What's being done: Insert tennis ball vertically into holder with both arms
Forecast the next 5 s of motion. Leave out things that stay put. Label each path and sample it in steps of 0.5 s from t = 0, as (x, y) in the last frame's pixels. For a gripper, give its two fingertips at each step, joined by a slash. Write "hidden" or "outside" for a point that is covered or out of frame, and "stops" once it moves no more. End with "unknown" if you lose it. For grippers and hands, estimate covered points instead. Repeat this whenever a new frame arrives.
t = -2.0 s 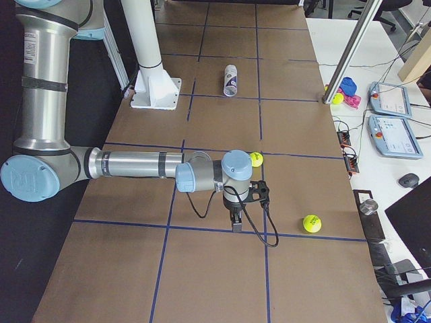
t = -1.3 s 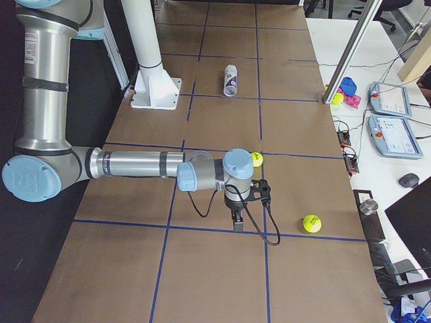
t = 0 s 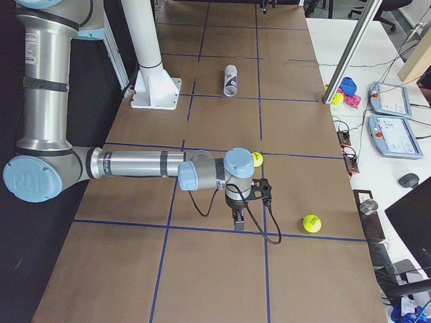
white tennis ball can: (230, 80) (230, 80) (230, 80) (230, 80) (230, 80) (230, 80) (230, 80) (231, 80) (231, 80) (233, 78) (239, 72)
robot's left gripper: (273, 8)/(265, 14) (272, 29)/(260, 33) (259, 53)/(245, 58) (246, 65)/(231, 69) (240, 74)/(225, 77) (238, 79)/(223, 82) (238, 84)/(224, 86) (239, 87)/(224, 89) (238, 88)/(226, 90) (241, 84)/(229, 87) (249, 72)/(236, 76)

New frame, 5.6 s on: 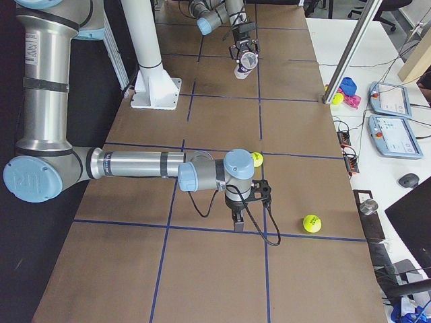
white tennis ball can: (246, 65) (246, 69) (246, 73) (246, 76) (245, 78) stops
yellow tennis ball: (255, 159) (255, 159) (255, 159) (255, 159) (255, 159) (255, 159) (255, 159) (255, 159) (255, 159) (255, 159) (256, 149)
robot's left gripper: (255, 64)/(242, 68) (253, 60)/(240, 62) (256, 62)/(243, 65) (253, 68)/(241, 71) (251, 73)/(239, 76) stops
robot's right gripper: (235, 205)/(237, 227) (235, 204)/(238, 227) (235, 204)/(238, 226) (235, 202)/(238, 224) (237, 197)/(241, 220) (252, 179)/(258, 200) (263, 154)/(271, 172) (263, 139)/(270, 154) (259, 145)/(266, 159) (255, 150)/(262, 164) (253, 156)/(260, 169)

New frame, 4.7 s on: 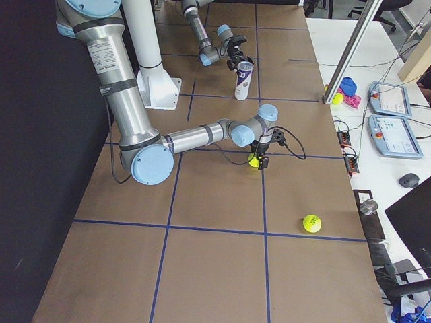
yellow tennis ball: (255, 159) (256, 141) (257, 123) (258, 104) (254, 88) (250, 71) (246, 54) hidden hidden hidden hidden
robot's right gripper: (253, 154)/(260, 168) (255, 157)/(260, 166) (258, 139)/(263, 148) (259, 104)/(261, 113) (252, 70)/(253, 79) (246, 55)/(246, 63) (247, 53)/(246, 61) (247, 53)/(246, 62) (247, 52)/(246, 63) (254, 60)/(255, 72) (270, 88)/(276, 100)

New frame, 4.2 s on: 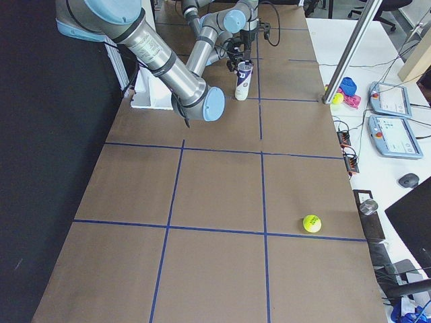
robot's right gripper: (248, 53)/(247, 64) (260, 70)/(263, 82) (277, 104)/(286, 117) (297, 152)/(310, 168) (294, 187)/(308, 204) (296, 207)/(311, 223) (302, 211)/(319, 225) (304, 210)/(321, 222) (303, 218)/(321, 228) (302, 220)/(320, 229) (304, 223)/(316, 229)

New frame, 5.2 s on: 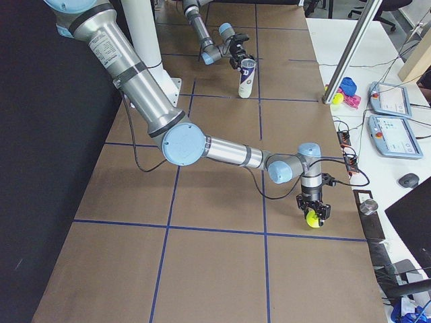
yellow tennis ball: (315, 218) (315, 184) (307, 149) (282, 109) (257, 69) (254, 60) (252, 52) (249, 54) hidden hidden hidden
robot's left gripper: (255, 70)/(244, 73) (255, 70)/(244, 73) (255, 70)/(244, 73) (255, 71)/(244, 73) (255, 71)/(244, 74) (255, 71)/(243, 74) (255, 71)/(243, 74) (255, 71)/(243, 74) (255, 71)/(243, 74) (255, 69)/(243, 72) (259, 62)/(245, 66)
robot's right gripper: (307, 219)/(320, 225) (314, 188)/(325, 196) (305, 146)/(313, 156) (275, 97)/(280, 107) (254, 66)/(255, 76) (252, 53)/(252, 62) (250, 50)/(250, 58) (247, 52)/(247, 60) (247, 49)/(247, 60) (248, 51)/(249, 63) (255, 61)/(258, 73)

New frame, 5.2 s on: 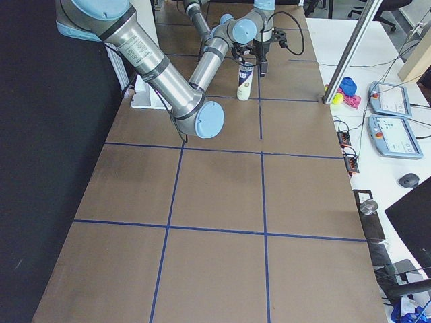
robot's left gripper: (260, 59)/(246, 63) (268, 49)/(254, 55) (280, 45)/(268, 52) (288, 31)/(279, 38) (287, 17)/(280, 25) (273, 2)/(269, 9) outside/(253, 1) outside stops
robot's right gripper: (258, 65)/(262, 77) (268, 86)/(276, 99) (273, 119)/(285, 134) (261, 149)/(272, 167) (238, 176)/(245, 198) (228, 187)/(231, 210) (227, 189)/(231, 212) stops

